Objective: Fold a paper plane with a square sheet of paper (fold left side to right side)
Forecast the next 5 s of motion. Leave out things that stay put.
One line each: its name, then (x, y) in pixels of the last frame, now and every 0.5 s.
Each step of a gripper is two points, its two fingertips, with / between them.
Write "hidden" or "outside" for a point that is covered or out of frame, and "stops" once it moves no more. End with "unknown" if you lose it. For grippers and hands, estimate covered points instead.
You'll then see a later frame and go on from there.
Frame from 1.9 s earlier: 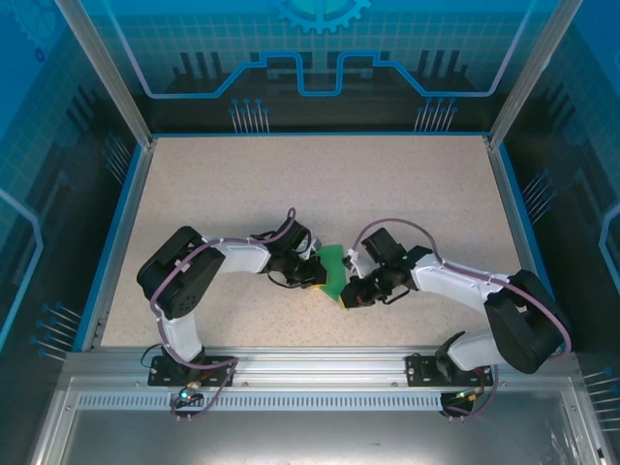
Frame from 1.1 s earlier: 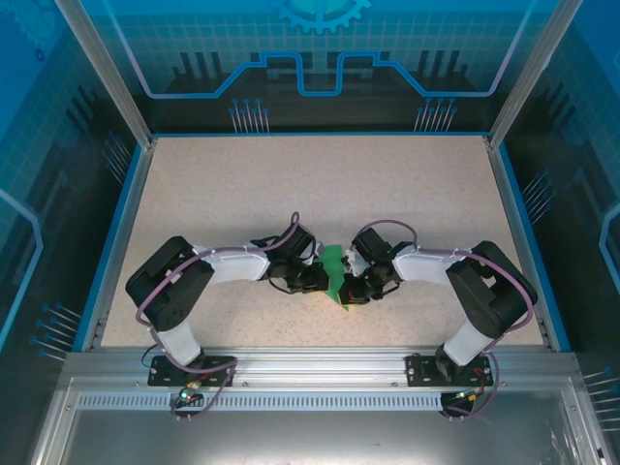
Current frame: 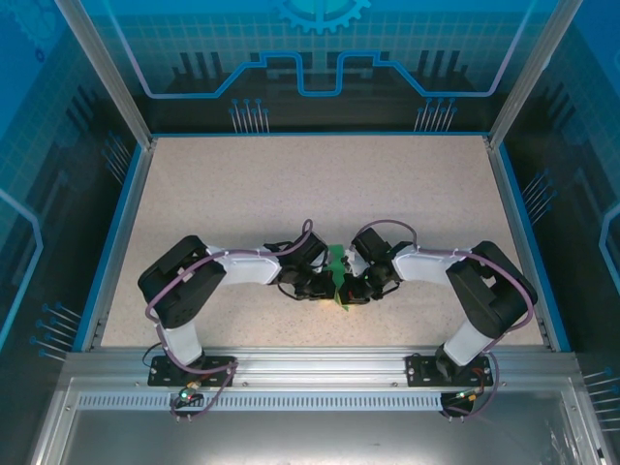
robot's left gripper: (330, 297)/(332, 297) (318, 284)/(320, 284) (307, 277)/(309, 277) (285, 270)/(294, 268) (302, 284)/(316, 277) (311, 285)/(322, 279) (317, 277)/(322, 275) (320, 273)/(324, 271) (318, 275)/(323, 272) (300, 265)/(314, 257) (294, 276)/(305, 269)
robot's right gripper: (343, 304)/(343, 304) (343, 302)/(343, 302) (343, 301)/(343, 301) (344, 295)/(350, 294) (343, 287)/(358, 282) (344, 286)/(359, 279) (337, 301)/(353, 287) (333, 297)/(346, 284) (337, 293)/(342, 288) (337, 295)/(339, 293) (342, 296)/(343, 296)

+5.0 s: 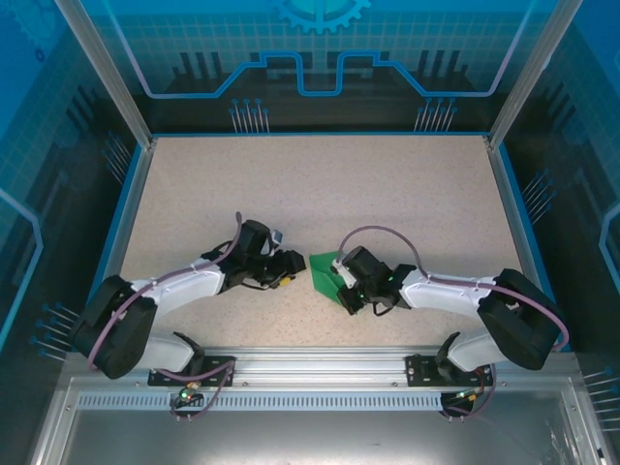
robot's left gripper: (294, 276)/(306, 269) (316, 284)/(324, 279) (323, 283)/(330, 278) stops
robot's right gripper: (342, 296)/(343, 296) (345, 299)/(346, 298) (348, 297)/(349, 297) (347, 297)/(347, 297) (345, 297)/(348, 297) (342, 281)/(347, 281) (342, 286)/(343, 286) (347, 286)/(347, 286) stops

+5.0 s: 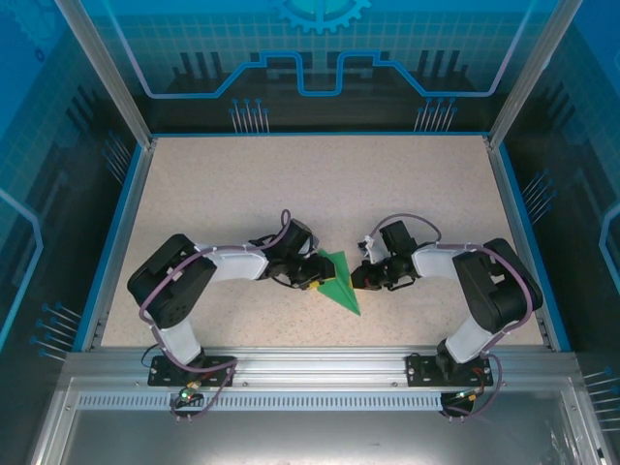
robot's left gripper: (323, 282)/(334, 277) (340, 269)/(347, 267) (339, 274)/(346, 271) stops
robot's right gripper: (351, 285)/(351, 285) (349, 285)/(350, 285) (349, 285)/(349, 285) (348, 284)/(351, 284) (345, 286)/(349, 287) (342, 302)/(346, 303) (343, 304)/(348, 305) (346, 308)/(350, 308) (353, 317)/(357, 317) (355, 304)/(355, 304) (352, 304)/(352, 304)

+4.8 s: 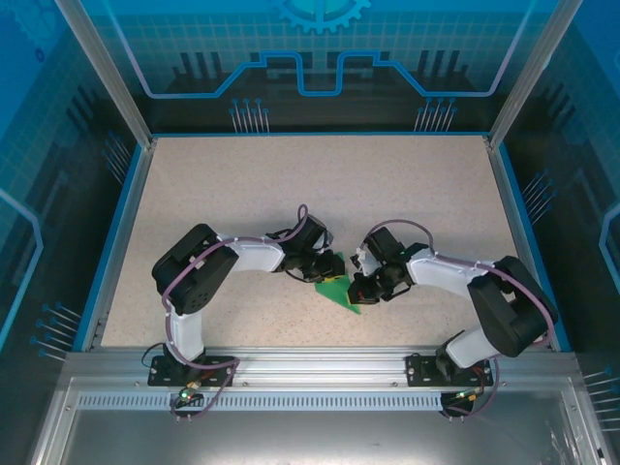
green folded paper: (333, 280) (333, 280) (333, 280) (332, 280) (332, 280) (332, 280) (332, 280) (330, 281) (330, 281) (330, 281) (331, 264)
robot's left gripper: (336, 277)/(342, 275) (332, 274)/(340, 272) (339, 287)/(344, 286) (343, 293)/(346, 293) (341, 290)/(344, 289) (325, 271)/(328, 271) (315, 261)/(318, 261) (290, 241)/(296, 240) (305, 271)/(316, 266) (318, 273)/(328, 269) (333, 263)/(334, 263)
robot's right gripper: (350, 302)/(350, 302) (353, 304)/(353, 304) (353, 304)/(353, 304) (352, 304)/(352, 304) (353, 305)/(353, 305) (353, 305)/(353, 305) (354, 304)/(354, 304) (349, 306)/(349, 306) (346, 287)/(359, 286) (361, 281)/(380, 280) (356, 277)/(379, 281)

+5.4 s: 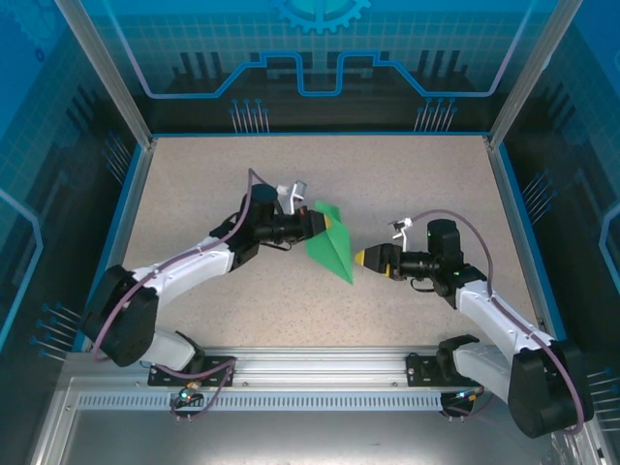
green folded paper: (331, 240) (333, 229) (333, 228) (344, 228) (339, 245) (335, 259) (335, 267) stops
robot's left gripper: (330, 224)/(330, 224) (331, 211)/(332, 211) (332, 210)/(333, 209) (309, 218)/(322, 214) (261, 227)/(281, 226) (252, 233)/(273, 231) (259, 247)/(281, 243) (297, 275)/(316, 268) (327, 264)/(338, 260) (331, 263)/(332, 263) (330, 265)/(330, 265)
robot's right gripper: (357, 258)/(367, 264) (340, 256)/(344, 261) (340, 249)/(342, 250) (352, 252)/(353, 252) (359, 264)/(360, 263) (350, 275)/(352, 272) (333, 303)/(347, 285) (352, 276)/(381, 264) (361, 278)/(389, 275) (352, 273)/(375, 273) (344, 261)/(358, 263)

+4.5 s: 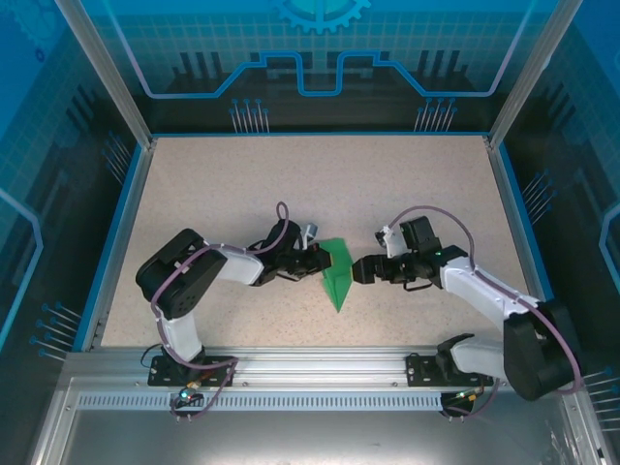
robot's left gripper: (332, 263)/(333, 263) (330, 265)/(330, 265) (331, 265)/(331, 265) (329, 265)/(329, 265) (313, 263)/(327, 261) (325, 286)/(344, 296) (331, 289)/(350, 300) (328, 291)/(341, 299) (330, 295)/(335, 297) (336, 295)/(336, 295) (332, 288)/(332, 288)
robot's right gripper: (353, 274)/(376, 274) (344, 262)/(358, 264) (340, 258)/(346, 260) (345, 259)/(347, 259) (348, 261)/(348, 261) (344, 258)/(344, 258) (341, 261)/(341, 261) (342, 262)/(342, 262) (342, 263)/(342, 263) (340, 252)/(350, 255) (356, 252)/(371, 256)

